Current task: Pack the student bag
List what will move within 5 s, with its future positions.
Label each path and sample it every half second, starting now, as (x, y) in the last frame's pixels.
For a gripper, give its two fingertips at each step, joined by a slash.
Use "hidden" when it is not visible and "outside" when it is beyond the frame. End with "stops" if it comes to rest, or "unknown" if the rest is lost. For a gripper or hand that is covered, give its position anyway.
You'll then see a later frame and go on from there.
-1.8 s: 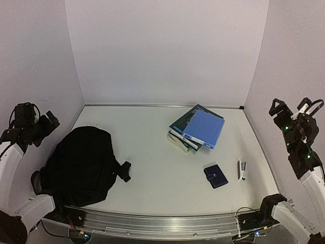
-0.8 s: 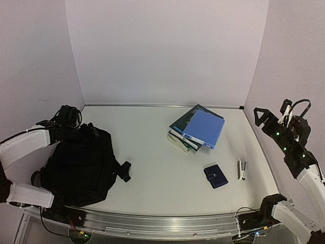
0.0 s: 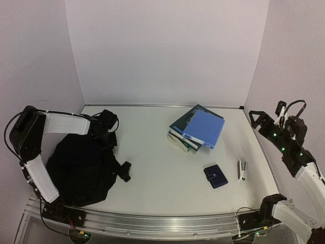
black backpack: (81, 168) (109, 166) (120, 165) (123, 164) (123, 164) (123, 164) (126, 169) (130, 170) (130, 171) (131, 165) (132, 160)
robot's left gripper: (108, 147)/(112, 147) (139, 151)/(139, 151) (148, 152)/(161, 150) (101, 148)/(116, 138) (86, 155)/(99, 141) (83, 152)/(95, 138) (81, 162)/(94, 148) (81, 179)/(94, 166) (94, 170)/(96, 169) (104, 143)/(105, 142) (92, 140)/(103, 131)
robot's right gripper: (251, 112)/(263, 122) (248, 114)/(260, 123) (240, 122)/(253, 129) (219, 125)/(231, 130) (173, 132)/(186, 135) (158, 139)/(165, 140) (169, 146)/(169, 146) (178, 157)/(178, 157) (177, 168)/(177, 168) (165, 185)/(173, 186) (156, 163)/(170, 164)

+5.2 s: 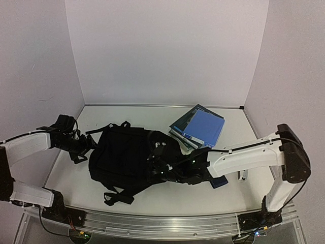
black backpack: (132, 160) (135, 160) (139, 160) (139, 160) (140, 161) (141, 161) (141, 161) (140, 161) (140, 159) (135, 156) (129, 154)
robot's left gripper: (87, 158)/(99, 147) (93, 170)/(98, 165) (96, 159)/(103, 151) (96, 168)/(108, 157) (113, 184)/(122, 175) (118, 183)/(122, 180) (119, 183)/(122, 181) (119, 182)/(121, 180) (118, 180)/(119, 179) (111, 174)/(112, 173) (103, 172)/(105, 171)
robot's right gripper: (145, 170)/(155, 170) (140, 185)/(147, 184) (133, 187)/(139, 186) (138, 174)/(147, 176) (136, 181)/(143, 185) (140, 181)/(145, 185) (139, 181)/(141, 183) (143, 179)/(143, 179) (144, 176)/(144, 176) (149, 172)/(149, 172) (157, 169)/(157, 169)

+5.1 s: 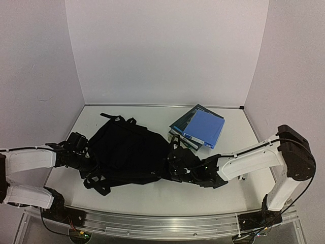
black backpack: (128, 154) (134, 151) (136, 151) (137, 151) (137, 151) (137, 151) (137, 151) (136, 152) (134, 154) stops
robot's left gripper: (102, 172)/(104, 170) (112, 151)/(124, 149) (119, 156)/(132, 157) (121, 149)/(132, 150) (148, 161)/(156, 166) (151, 168)/(160, 175) (157, 172)/(162, 178) (159, 177)/(160, 177) (151, 183)/(152, 184) (140, 182)/(143, 184) (153, 154)/(167, 157)
robot's right gripper: (158, 168)/(158, 168) (159, 169)/(159, 169) (162, 170)/(162, 170) (162, 169)/(162, 169) (165, 169)/(165, 169) (165, 168)/(165, 168) (167, 168)/(167, 168) (170, 165)/(170, 165) (178, 155)/(178, 155) (177, 151)/(177, 151) (176, 150)/(176, 150)

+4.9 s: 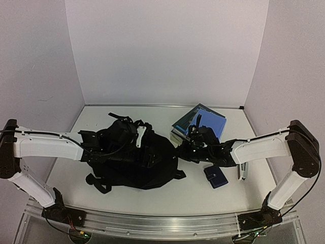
black backpack: (133, 156) (133, 156) (133, 156) (132, 158) (130, 161) (128, 163) stops
robot's left gripper: (148, 156)/(161, 159) (160, 162)/(173, 165) (171, 165)/(173, 166) (168, 169)/(169, 170) (157, 179)/(157, 180) (151, 186)/(151, 186) (148, 190)/(148, 190) (147, 175)/(157, 178) (152, 161)/(166, 162) (160, 159)/(165, 159) (162, 165)/(162, 165)
robot's right gripper: (176, 150)/(176, 150) (176, 150)/(176, 150) (177, 150)/(177, 150) (177, 151)/(177, 151) (170, 154)/(170, 154) (172, 150)/(172, 150) (169, 144)/(169, 144) (167, 139)/(167, 139) (166, 139)/(166, 139) stops

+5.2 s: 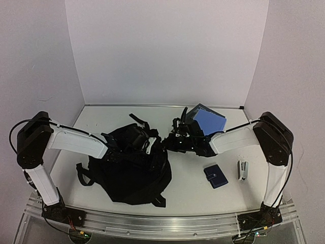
black backpack: (129, 165) (129, 166) (128, 166) (126, 164) (123, 161) (122, 159) (123, 159) (125, 159) (130, 161) (133, 161) (134, 162)
robot's left gripper: (161, 168)/(161, 168) (161, 170)/(161, 170) (158, 169)/(159, 169) (147, 154)/(147, 154) (138, 141)/(139, 141) (137, 141)/(138, 141) (124, 136)/(125, 136) (119, 132)/(119, 131) (125, 128)/(126, 126) (118, 123)/(129, 118) (138, 151)/(155, 153)
robot's right gripper: (164, 142)/(164, 142) (159, 144)/(159, 144) (155, 142)/(156, 143) (161, 129)/(172, 134) (153, 165)/(162, 169) (154, 173)/(160, 176) (165, 169)/(165, 169) (177, 159)/(177, 159) (179, 162)/(179, 162) stops

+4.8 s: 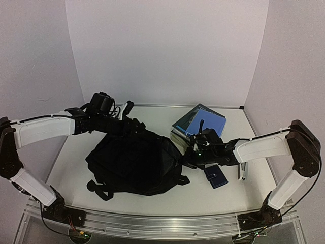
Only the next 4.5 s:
robot's left gripper: (134, 135)/(146, 133) (146, 167)/(165, 175) (146, 171)/(160, 178) (149, 170)/(150, 171) (117, 134)/(117, 134) (108, 142)/(109, 142) (112, 149)/(116, 148) (109, 144)/(123, 138) (104, 133)/(119, 126) (102, 133)/(116, 124)
robot's right gripper: (180, 161)/(180, 161) (179, 160)/(179, 160) (179, 160)/(180, 160) (180, 160)/(180, 160) (181, 159)/(181, 159) (182, 160)/(183, 160) (182, 159)/(185, 160) (177, 150)/(188, 155) (196, 127)/(209, 136) (213, 132)/(223, 141)

